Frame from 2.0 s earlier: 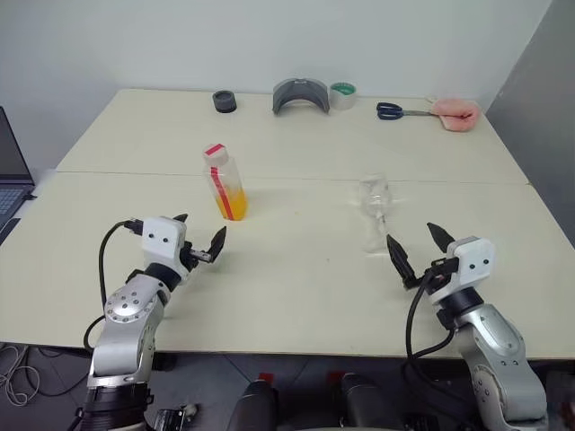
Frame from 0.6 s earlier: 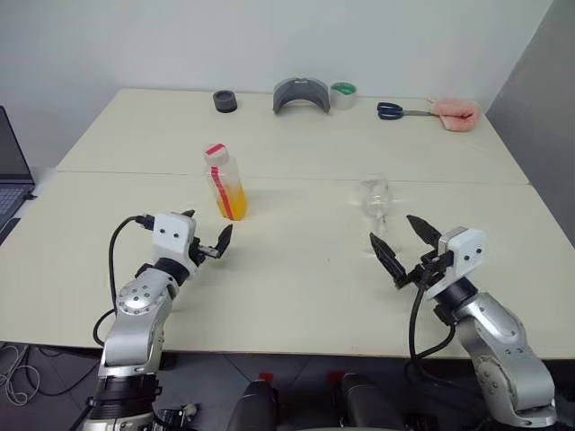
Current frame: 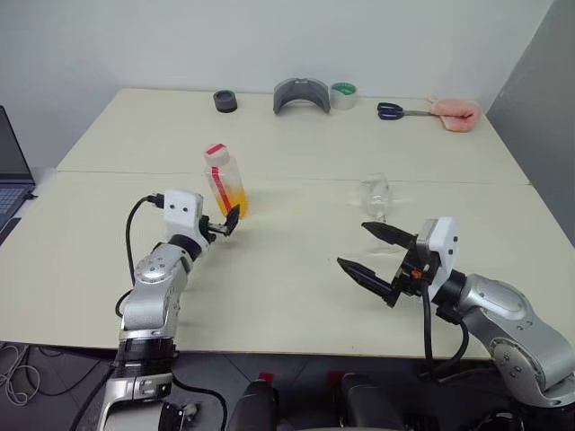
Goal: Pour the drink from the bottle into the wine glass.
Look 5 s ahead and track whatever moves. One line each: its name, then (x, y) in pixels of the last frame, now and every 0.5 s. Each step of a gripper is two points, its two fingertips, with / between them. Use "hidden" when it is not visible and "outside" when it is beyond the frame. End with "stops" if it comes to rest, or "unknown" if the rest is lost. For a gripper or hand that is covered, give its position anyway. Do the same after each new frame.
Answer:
clear bottle of orange drink: (226, 186) (226, 186) (226, 186) (228, 186) (230, 186) (260, 198) (301, 213) (315, 217) (314, 218) (285, 197) (273, 189)
white bottle cap with red stripe: (216, 154) (216, 154) (216, 154) (219, 154) (222, 154) (255, 165) (299, 178) (315, 183) (315, 185) (282, 167) (268, 158)
left gripper: (199, 195)/(240, 204) (209, 180)/(250, 187) (216, 164)/(256, 170) (217, 164)/(251, 168) (219, 164)/(246, 166) (259, 174)/(280, 183) (315, 188)/(328, 206) (332, 195)/(342, 215) (329, 196)/(340, 215) (283, 175)/(305, 184) (265, 168)/(292, 174)
right gripper: (337, 258)/(361, 224) (333, 258)/(357, 224) (333, 257)/(358, 223) (333, 257)/(357, 223) (333, 257)/(357, 223) (335, 244)/(361, 210) (338, 225)/(366, 191) (337, 214)/(367, 180) (331, 215)/(361, 180) (323, 240)/(349, 204) (312, 241)/(337, 203)

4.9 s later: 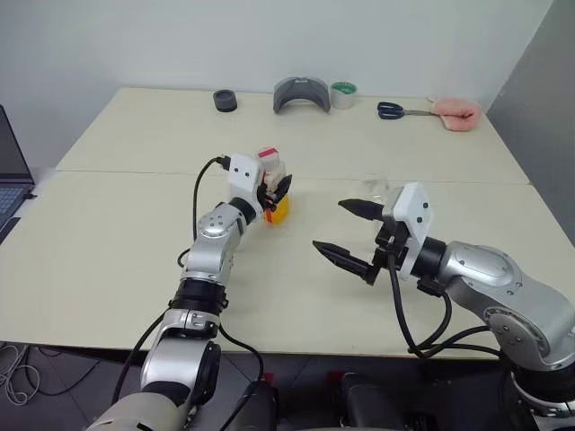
clear bottle of orange drink: (273, 189) (274, 189) (274, 189) (272, 188) (303, 194) (326, 213) (337, 226) (338, 227) (339, 228) (339, 220) (340, 211)
white bottle cap with red stripe: (268, 158) (270, 158) (270, 158) (267, 157) (298, 159) (326, 178) (341, 193) (343, 195) (347, 197) (345, 187) (345, 177)
left gripper: (268, 169)/(292, 174) (254, 163)/(292, 171) (256, 160)/(293, 167) (261, 161)/(289, 166) (305, 166)/(325, 176) (340, 189)/(352, 206) (357, 206)/(364, 228) (359, 207)/(366, 229) (362, 210)/(369, 232) (362, 200)/(369, 221) (361, 190)/(368, 211)
right gripper: (312, 241)/(338, 203) (311, 242)/(336, 205) (310, 243)/(335, 205) (309, 244)/(334, 205) (324, 218)/(352, 178) (322, 203)/(352, 166) (318, 200)/(346, 167) (321, 203)/(336, 173) (327, 208)/(330, 179) (329, 208)/(349, 171) (322, 177)/(361, 150)

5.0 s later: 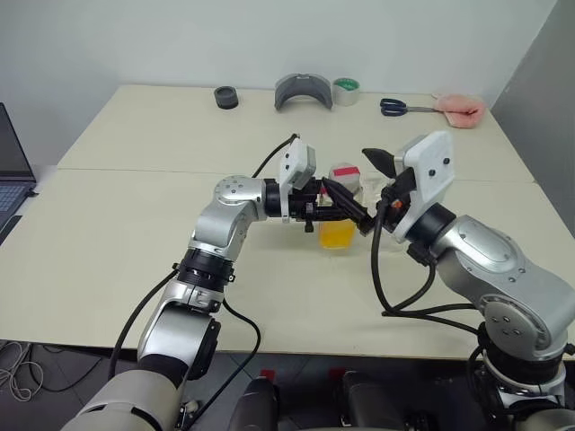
right gripper: (322, 177)/(361, 150) (319, 181)/(352, 160) (324, 189)/(341, 169) (353, 183)/(370, 149) (336, 191)/(366, 157) (328, 173)/(370, 150) (321, 177)/(363, 157) (318, 179)/(360, 159) (326, 176)/(348, 162) (321, 189)/(337, 166) (334, 194)/(354, 162)

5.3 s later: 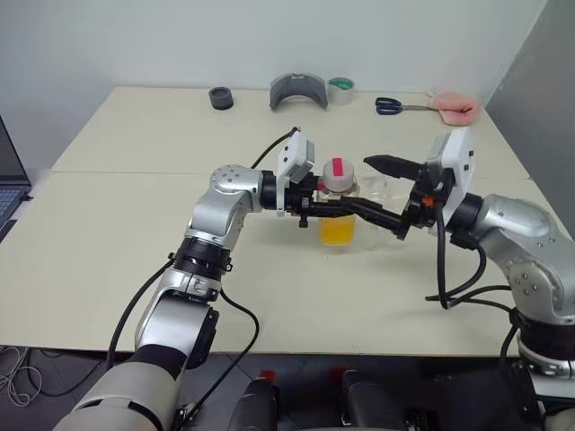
clear bottle of orange drink: (338, 209) (338, 209) (337, 209) (335, 211) (333, 213) (333, 213) (333, 214) (332, 215) (330, 219) stops
white bottle cap with red stripe: (338, 173) (338, 174) (337, 174) (335, 175) (333, 178) (333, 179) (333, 181) (333, 182) (332, 185) stops
left gripper: (357, 189)/(364, 210) (357, 189)/(364, 210) (355, 189)/(363, 211) (353, 191)/(360, 213) (351, 193)/(358, 215) (351, 193)/(358, 215) (351, 195)/(358, 217) (351, 196)/(358, 218) (348, 200)/(355, 222) stops
right gripper: (341, 198)/(363, 160) (321, 189)/(352, 151) (323, 183)/(355, 148) (325, 187)/(355, 152) (325, 192)/(355, 156) (322, 190)/(352, 153) (317, 188)/(348, 151) (316, 188)/(347, 151) (318, 190)/(348, 153) (320, 191)/(349, 154) (320, 194)/(348, 158)

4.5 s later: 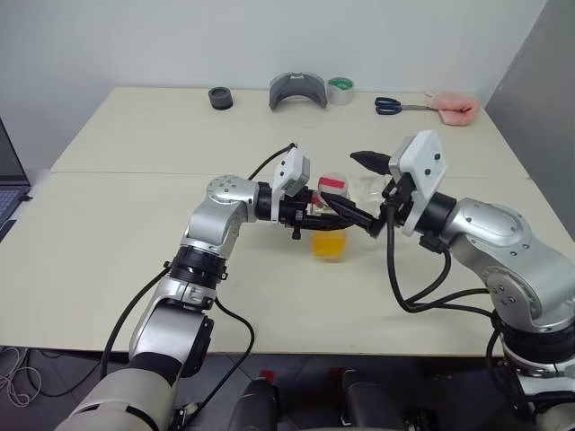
clear bottle of orange drink: (330, 220) (330, 220) (330, 220) (329, 220) (329, 220) (328, 221) (328, 222) (324, 224) (312, 214) (265, 192) (198, 174)
white bottle cap with red stripe: (332, 187) (332, 187) (332, 187) (332, 187) (332, 187) (331, 185) (331, 183) (397, 187) (449, 226) (468, 263) hidden
left gripper: (349, 201)/(356, 223) (348, 201)/(355, 223) (348, 201)/(355, 223) (347, 201)/(355, 223) (347, 201)/(354, 223) (346, 202)/(353, 224) (346, 204)/(352, 225) (343, 205)/(349, 227) (328, 193)/(336, 212) (269, 169)/(285, 180) (187, 152)/(212, 154)
right gripper: (321, 191)/(349, 154) (320, 195)/(348, 158) (319, 198)/(347, 161) (319, 198)/(346, 162) (318, 197)/(345, 162) (318, 192)/(339, 165) (317, 188)/(332, 169) (382, 188)/(401, 177) (427, 219)/(455, 212) (386, 234)/(419, 216) (287, 215)/(310, 179)

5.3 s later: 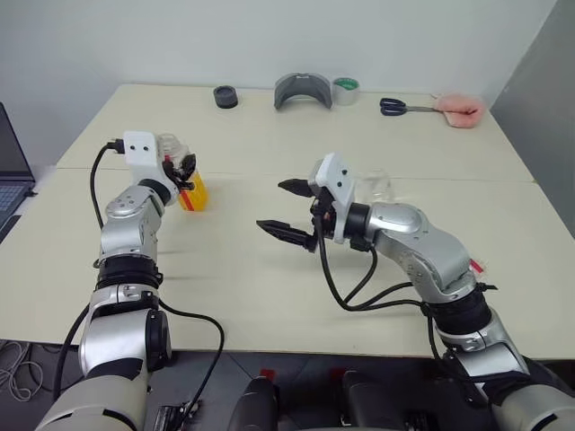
clear bottle of orange drink: (181, 175) (177, 176) (176, 176) (176, 176) (176, 176) (175, 176) (171, 177) (167, 179) (167, 179) (175, 178) (168, 182)
white bottle cap with red stripe: (473, 267) (473, 267) hidden hidden (467, 261) (467, 261) (465, 260) (464, 259) hidden hidden hidden
clear wine glass: (376, 211) (376, 211) hidden (376, 211) (376, 211) (373, 206) (368, 189) (364, 172) (372, 162) (406, 196) (399, 202)
left gripper: (169, 153)/(194, 154) (164, 177)/(202, 180) (163, 217)/(205, 222) (219, 240)/(245, 264) (279, 253)/(285, 295) (278, 247)/(285, 288) (282, 245)/(288, 287) (285, 244)/(292, 286) (288, 245)/(294, 287) (290, 250)/(294, 293) (286, 241)/(293, 282)
right gripper: (256, 222)/(278, 184) (258, 223)/(280, 186) (289, 219)/(314, 187) (345, 204)/(363, 188) (379, 210)/(383, 204) (367, 213)/(371, 208) (362, 198)/(366, 193) (358, 182)/(361, 178) (366, 176)/(372, 171) (392, 215)/(398, 211) (382, 221)/(388, 218)

